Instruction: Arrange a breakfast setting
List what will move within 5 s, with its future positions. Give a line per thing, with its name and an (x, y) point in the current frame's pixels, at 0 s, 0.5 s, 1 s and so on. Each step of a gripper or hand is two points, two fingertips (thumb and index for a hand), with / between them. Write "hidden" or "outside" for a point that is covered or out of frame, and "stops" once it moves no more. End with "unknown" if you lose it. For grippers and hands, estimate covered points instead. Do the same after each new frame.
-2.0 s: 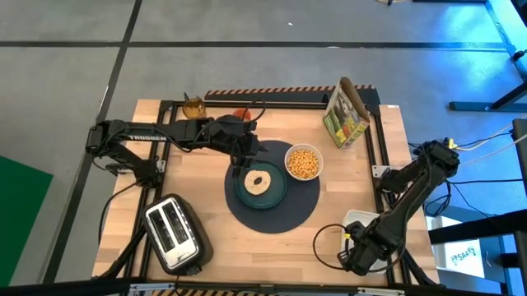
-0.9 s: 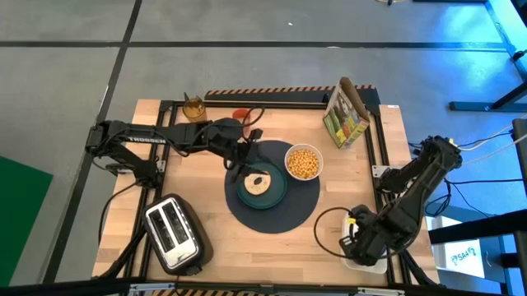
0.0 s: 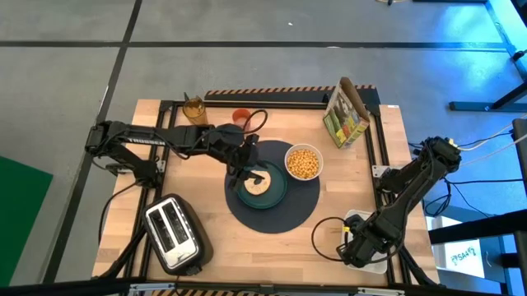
red apple: hidden hidden hidden hidden (324, 215) (302, 181) (291, 173) (284, 172) (281, 176) (278, 181) (276, 184)
robot's left gripper: (268, 169)/(265, 178) (268, 169)/(265, 178) (267, 166)/(265, 176) (268, 166)/(265, 177) (278, 168)/(272, 190) (288, 161)/(287, 185) (289, 159)/(289, 183) (290, 156)/(291, 180) (291, 159)/(291, 176) (285, 167)/(285, 182) (284, 178)/(284, 193)
robot's right gripper: (359, 254)/(364, 252) (359, 254)/(364, 251) (362, 255)/(363, 254) (369, 256)/(369, 256) (332, 212)/(332, 212) (309, 179)/(309, 179) (293, 168)/(293, 168) (287, 165)/(287, 165) (286, 165)/(287, 165) (286, 160)/(291, 156) (286, 163)/(291, 158)

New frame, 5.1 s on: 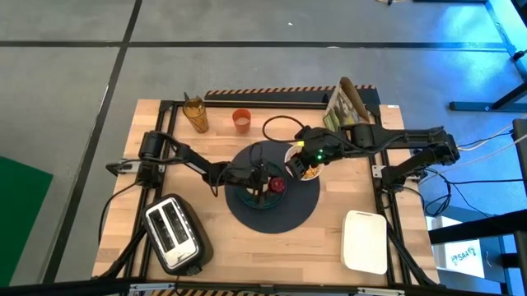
human hand on the right: outside outside outside outside (29, 87)/(42, 93) (33, 71)/(44, 75) (25, 67)/(35, 72) outside outside outside outside
robot's left gripper: (284, 179)/(283, 193) (282, 176)/(282, 192) (281, 170)/(282, 190) (253, 122)/(262, 136) (248, 115)/(254, 123) (248, 121)/(251, 126) (249, 127)/(249, 128) (251, 134)/(251, 134) (268, 143)/(268, 144) (270, 151)/(270, 151) (272, 153)/(272, 154)
robot's right gripper: (286, 165)/(291, 160) (286, 167)/(291, 163) (286, 165)/(291, 160) (285, 161)/(291, 156) (284, 160)/(290, 155) (285, 160)/(290, 155) (285, 160)/(290, 155) (288, 153)/(293, 148) (291, 148)/(297, 143) stops

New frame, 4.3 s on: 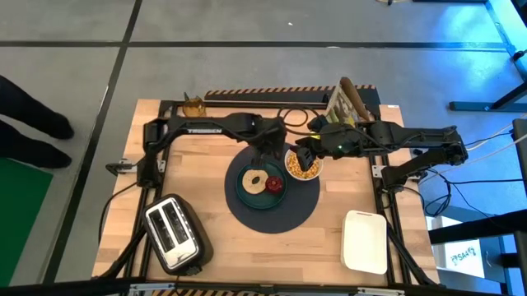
tall amber tumbler: (196, 116) (196, 116) (196, 116) (196, 116) (196, 116) (196, 116) (196, 116) (196, 116) (196, 116) (203, 122) (211, 132)
human hand on the right: outside outside outside outside outside outside outside (26, 44)/(36, 47) (51, 43)/(59, 47) outside outside
robot's left gripper: (272, 148)/(272, 148) (272, 153)/(271, 154) (272, 153)/(272, 154) (271, 149)/(270, 156) (274, 138)/(274, 146) (253, 117)/(255, 125) (220, 92)/(224, 99) (197, 107)/(201, 114) (199, 115)/(204, 120) (205, 123)/(205, 123) (221, 132)/(221, 132)

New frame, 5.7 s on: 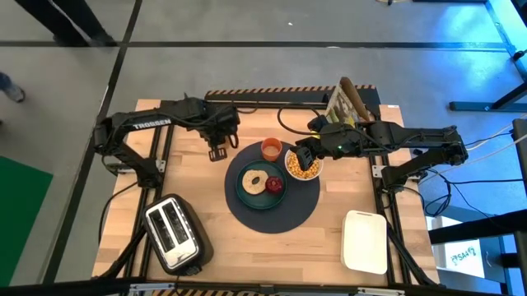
tall amber tumbler: (215, 141) (213, 140) (212, 137) (212, 137) (212, 137) (212, 136) (210, 134) (225, 137) (243, 142) stops
wooden-handled spoon: hidden hidden hidden (217, 132) (217, 132) (216, 130) (214, 124) (217, 124) (225, 128) (250, 150) (253, 158)
human hand on the right: outside outside outside (66, 4)/(72, 9) (70, 29)/(79, 34) (101, 65)/(111, 70) (49, 118)/(58, 127) outside outside outside outside
robot's left gripper: (221, 140)/(221, 141) (217, 142)/(218, 143) (221, 127)/(223, 132) (221, 118)/(219, 124) (219, 119)/(218, 123) (218, 119)/(218, 119) (214, 108)/(214, 108) (219, 97)/(219, 97) (216, 108)/(216, 108) (240, 127)/(240, 127) (247, 134)/(247, 135)
robot's right gripper: (290, 148)/(296, 143) (290, 148)/(296, 143) (290, 148)/(296, 143) (290, 148)/(296, 143) (290, 147)/(296, 143) (291, 146)/(296, 141) (291, 145)/(296, 141) (267, 135)/(272, 128) (261, 141)/(266, 133) (248, 144)/(253, 137) (249, 145)/(250, 144)

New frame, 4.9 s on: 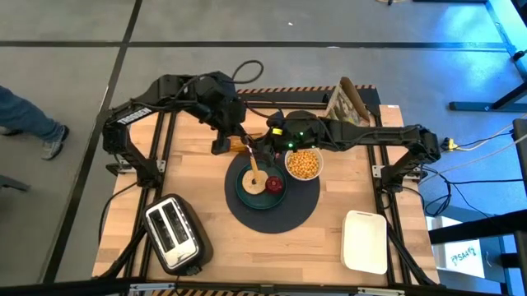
wooden-handled spoon: (252, 160) (255, 150) (251, 147) (246, 145) (236, 157) (231, 169) (230, 176) (230, 175) (229, 179) (228, 183) (229, 183)
robot's left gripper: (245, 135)/(245, 135) (238, 125)/(239, 131) (252, 133)/(253, 139) (250, 132)/(250, 133) (242, 144)/(242, 144) (233, 165)/(233, 165) (232, 168)/(232, 168) (231, 164)/(231, 164) (233, 170)/(233, 170) stops
robot's right gripper: (249, 145)/(250, 144) (255, 134)/(255, 134) (248, 131)/(248, 131) (246, 127)/(246, 127) (249, 130)/(252, 126) (257, 138)/(263, 132) (258, 138)/(263, 131) (258, 139)/(263, 132) (259, 142)/(264, 135) stops

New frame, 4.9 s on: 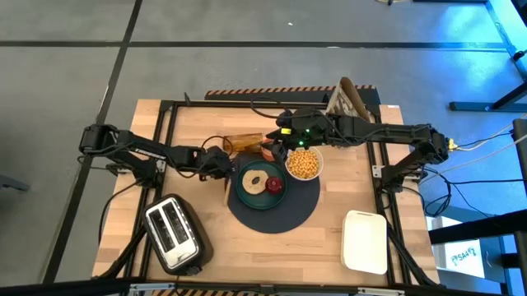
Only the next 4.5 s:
robot's left gripper: (233, 173)/(234, 173) (232, 174)/(238, 173) (236, 146)/(240, 150) (242, 135)/(246, 142) (232, 137)/(237, 142) (233, 134)/(238, 139) (236, 141)/(241, 147) (233, 136)/(238, 141) (234, 137)/(239, 142) (238, 135)/(243, 140)
robot's right gripper: (262, 144)/(267, 137) (262, 145)/(267, 137) (265, 129)/(271, 123) (271, 114)/(278, 112) (260, 129)/(266, 129) (255, 135)/(261, 135) (252, 135)/(258, 135) (248, 136)/(254, 136) stops

